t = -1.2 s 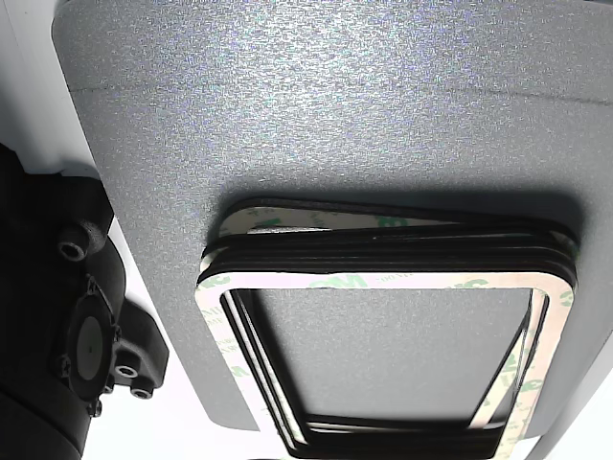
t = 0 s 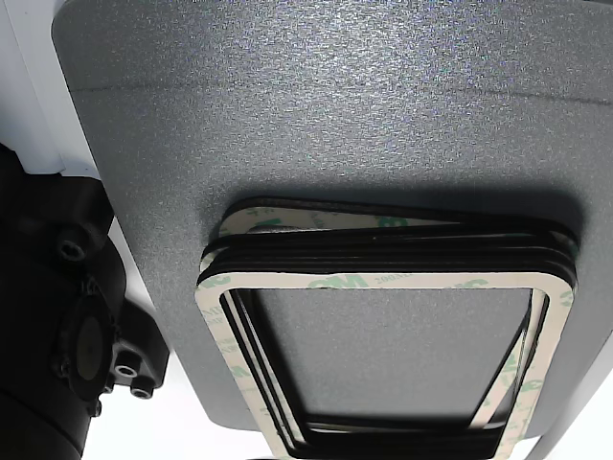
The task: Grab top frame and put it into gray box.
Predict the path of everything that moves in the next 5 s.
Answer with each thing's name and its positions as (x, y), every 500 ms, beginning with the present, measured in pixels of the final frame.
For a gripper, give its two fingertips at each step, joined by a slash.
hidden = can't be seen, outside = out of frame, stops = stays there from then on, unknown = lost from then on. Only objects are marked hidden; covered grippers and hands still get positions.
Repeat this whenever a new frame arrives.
rectangular frame with adhesive backing: (388, 366) (388, 366) (388, 366) (388, 366) (388, 366) (388, 366) (386, 369) (384, 372) (382, 375) (461, 406) (539, 437)
black robot gripper: outside outside outside outside (476, 417)/(567, 434) (497, 381)/(585, 384) (502, 366)/(577, 368) (506, 351)/(568, 352) (511, 335)/(559, 335) outside outside

